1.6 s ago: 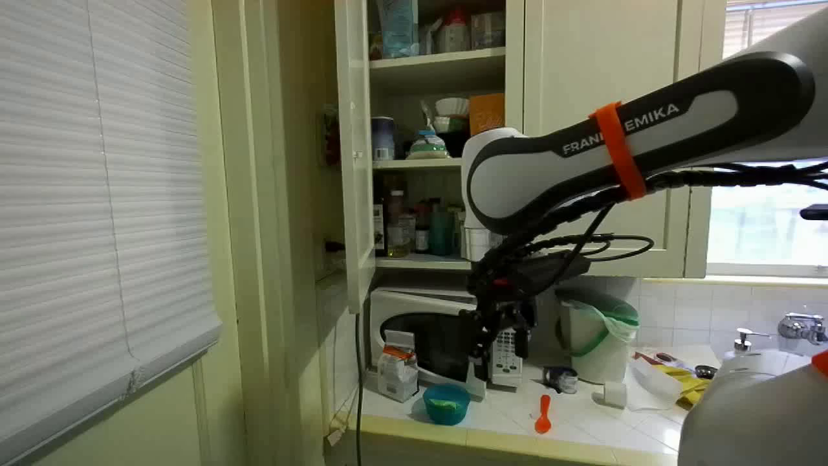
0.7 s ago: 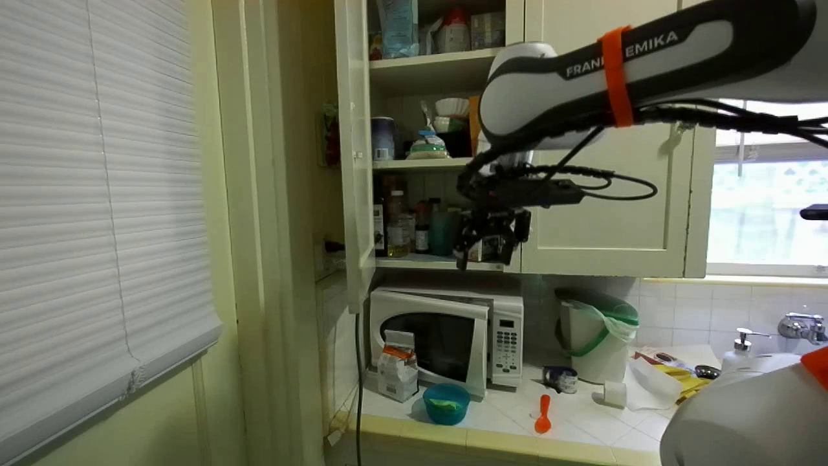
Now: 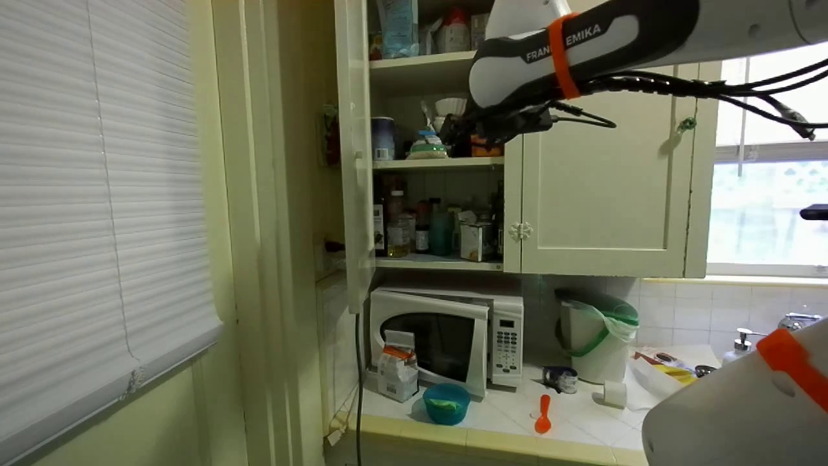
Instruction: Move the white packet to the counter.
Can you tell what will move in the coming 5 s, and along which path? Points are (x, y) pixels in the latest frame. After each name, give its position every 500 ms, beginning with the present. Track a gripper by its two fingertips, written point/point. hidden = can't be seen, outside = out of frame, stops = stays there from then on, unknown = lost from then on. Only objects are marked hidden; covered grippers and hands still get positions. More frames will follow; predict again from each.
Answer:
gripper: (486, 151)/(451, 156) (486, 146)/(452, 150) (485, 138)/(451, 142) (481, 126)/(449, 130) (474, 119)/(443, 125) (470, 122)/(440, 127) (466, 120)/(435, 124) (458, 120)/(428, 123) (444, 119)/(415, 121) (442, 121)/(414, 123) (436, 126)/(419, 127)

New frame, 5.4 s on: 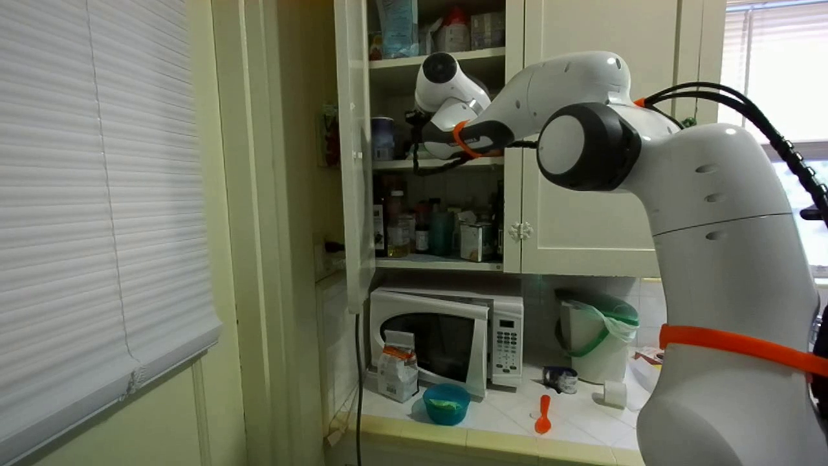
white packet with green stripe: (428, 141) (421, 140) (415, 131) (419, 130) (429, 138) (442, 151) (450, 165) (441, 182) (435, 200) (438, 219) (434, 230)
gripper: (428, 126)/(424, 127) (419, 118)/(419, 118) (414, 106)/(413, 105) (418, 102)/(417, 102) (438, 122)/(438, 122) (443, 127)/(443, 127) (454, 140)/(454, 140) (446, 157)/(445, 156) (440, 174)/(440, 174) (444, 198)/(443, 197) (442, 200)/(442, 200)

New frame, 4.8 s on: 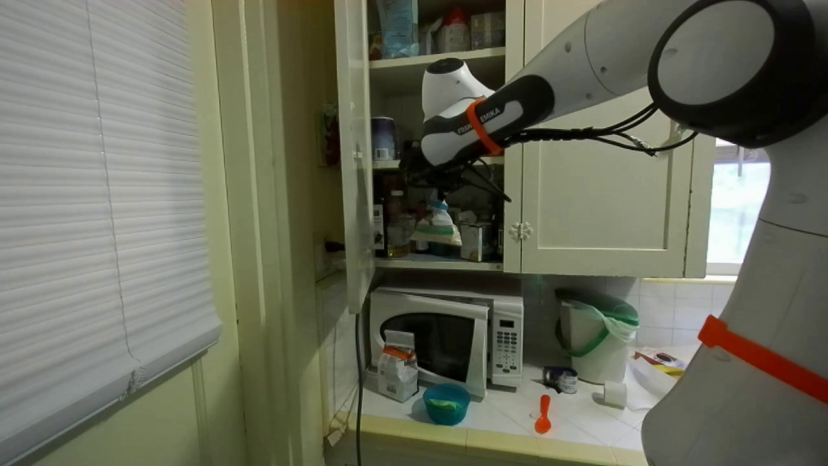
white packet with green stripe: (437, 224) (429, 240) (437, 268) (461, 292) (482, 315) (506, 335) (534, 337) (545, 344) (552, 376) (554, 397) (555, 397)
gripper: (443, 199)/(443, 198) (434, 213)/(434, 213) (441, 242)/(441, 242) (472, 263)/(471, 263) (490, 288)/(490, 288) (518, 313)/(517, 313) (546, 311)/(546, 310) (552, 314)/(552, 314) (560, 326)/(559, 324) (566, 332)/(553, 313) (548, 321)/(524, 295)

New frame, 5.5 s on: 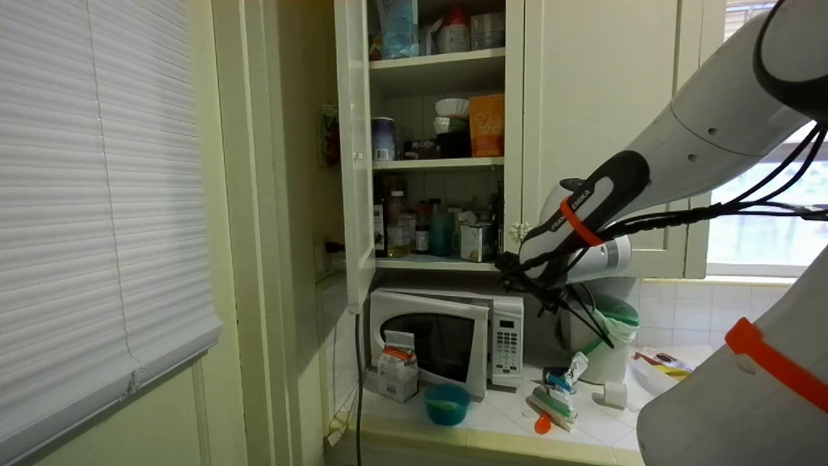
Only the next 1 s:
gripper: (539, 315)/(509, 292) (533, 298)/(500, 281) (526, 287)/(492, 274)

